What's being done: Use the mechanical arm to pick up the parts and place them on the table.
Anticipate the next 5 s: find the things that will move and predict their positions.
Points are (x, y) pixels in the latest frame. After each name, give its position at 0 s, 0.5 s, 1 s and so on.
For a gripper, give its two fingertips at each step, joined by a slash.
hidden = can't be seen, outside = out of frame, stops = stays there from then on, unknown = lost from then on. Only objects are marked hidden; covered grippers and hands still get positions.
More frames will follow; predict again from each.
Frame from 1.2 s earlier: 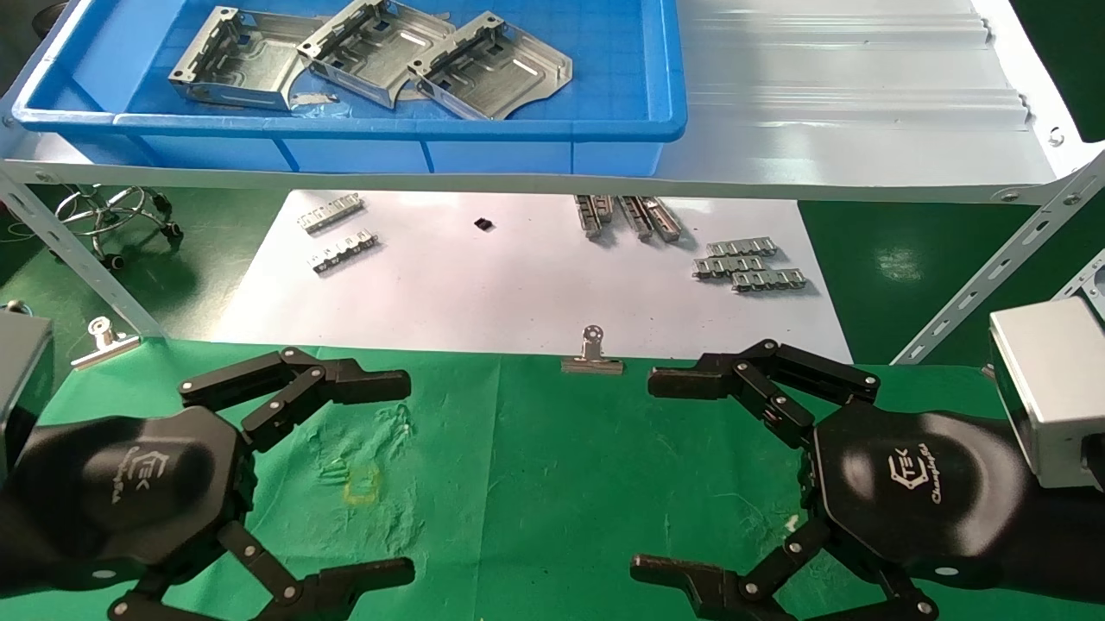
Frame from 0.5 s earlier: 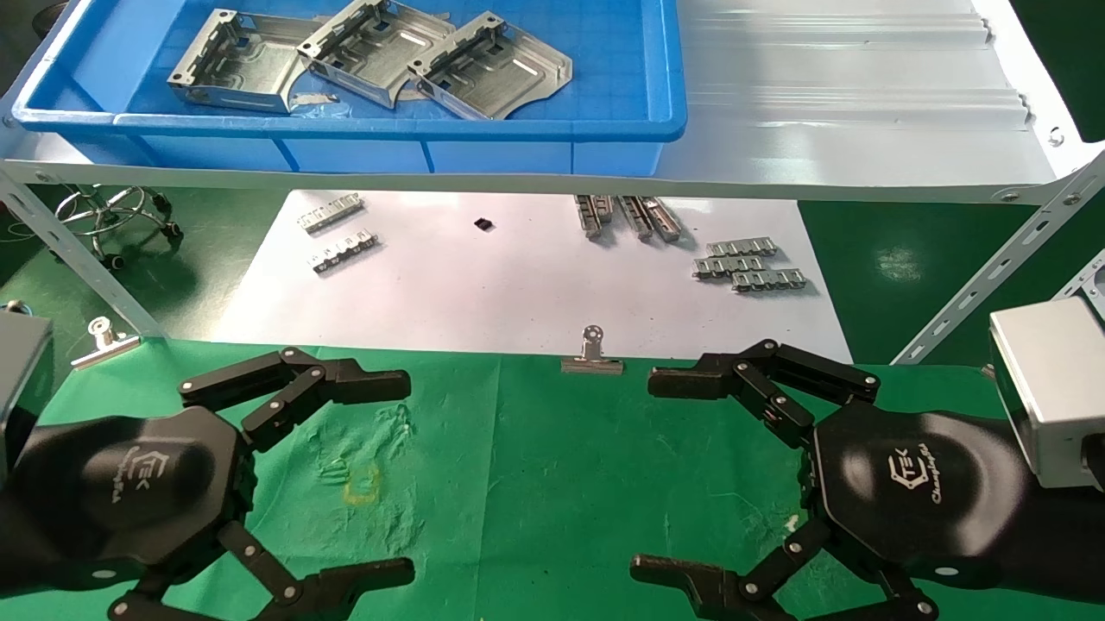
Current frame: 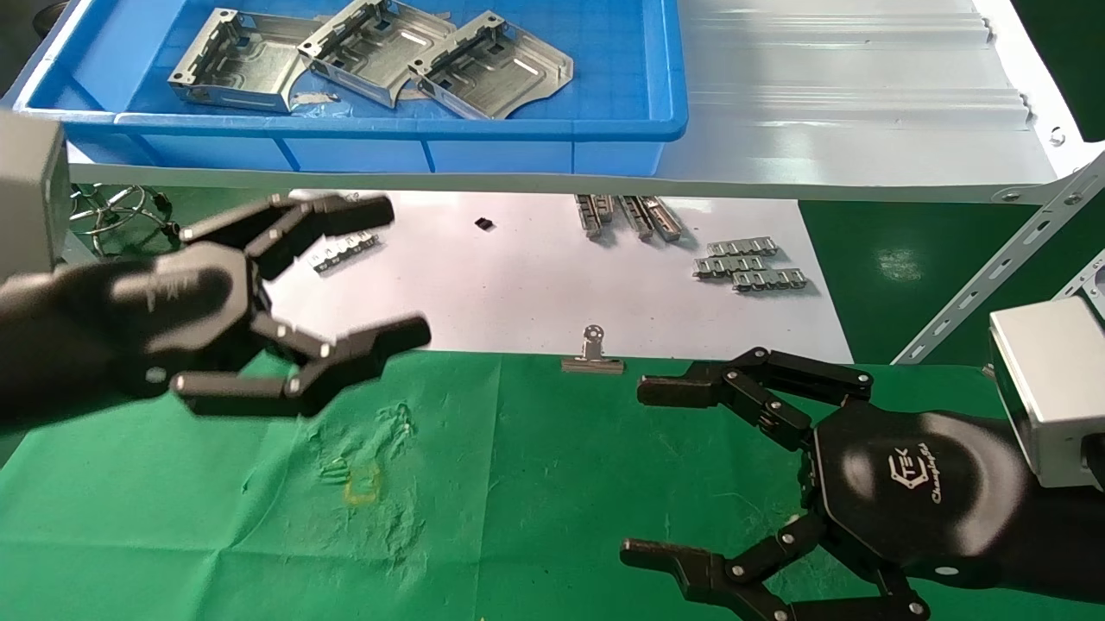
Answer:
stamped metal bracket: (247, 60) (247, 60) (247, 60) (247, 60) (247, 60) (242, 60) (237, 60) (214, 24) (238, 5) (279, 245) (313, 446)
robot's left gripper: (400, 324)/(372, 225) (371, 84)/(316, 35) (295, 34)/(232, 1) (251, 42)/(184, 13) (247, 57)/(183, 30) (239, 66)/(192, 46) (219, 45)/(199, 36) outside outside (292, 135)/(287, 119) (324, 417)/(325, 402)
robot's right gripper: (582, 564)/(593, 404) (567, 528)/(576, 428) (561, 491)/(564, 459) (561, 479)/(562, 470) stops

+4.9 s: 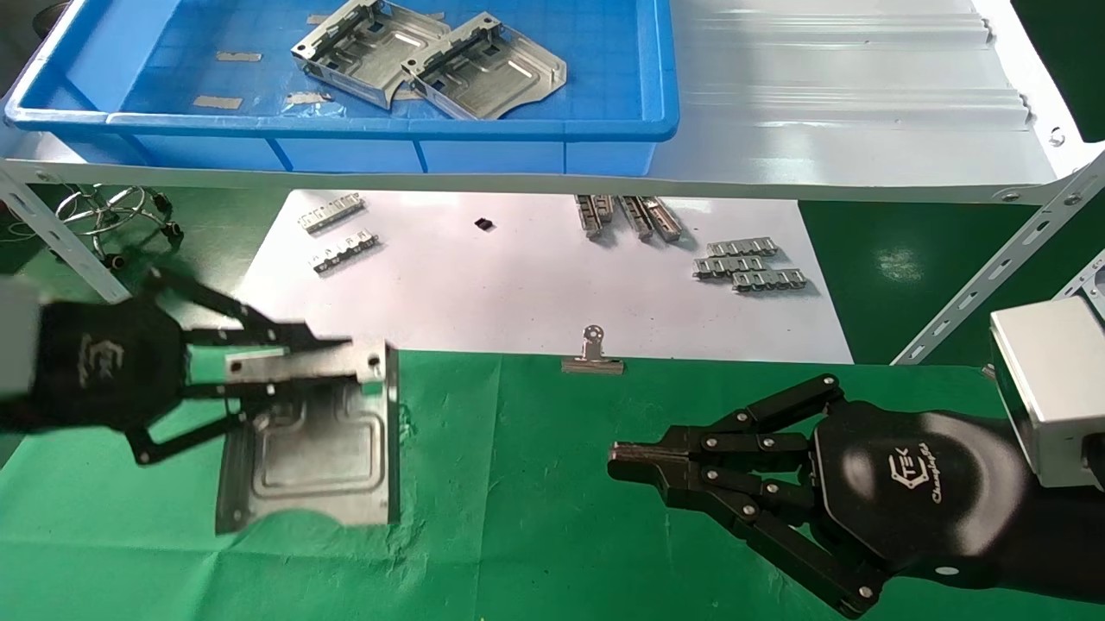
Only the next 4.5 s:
stamped metal bracket: (311, 436) (321, 482) (339, 501) (351, 497) stops
robot's left gripper: (323, 378)/(323, 363) (332, 461)/(334, 449) (352, 474)/(354, 463) (362, 471)/(363, 459) (356, 476)/(358, 448) (366, 493)/(367, 426) (379, 504)/(376, 405) (384, 520)/(380, 402) (376, 563)/(379, 419) (368, 594)/(377, 433)
robot's right gripper: (561, 479)/(562, 470) (561, 479)/(562, 470) (561, 479)/(562, 470) (561, 479)/(562, 470) (561, 479)/(562, 470) (561, 482)/(562, 468) (562, 507)/(568, 445) (574, 549)/(585, 414) (586, 572)/(598, 400) (588, 575)/(600, 397)

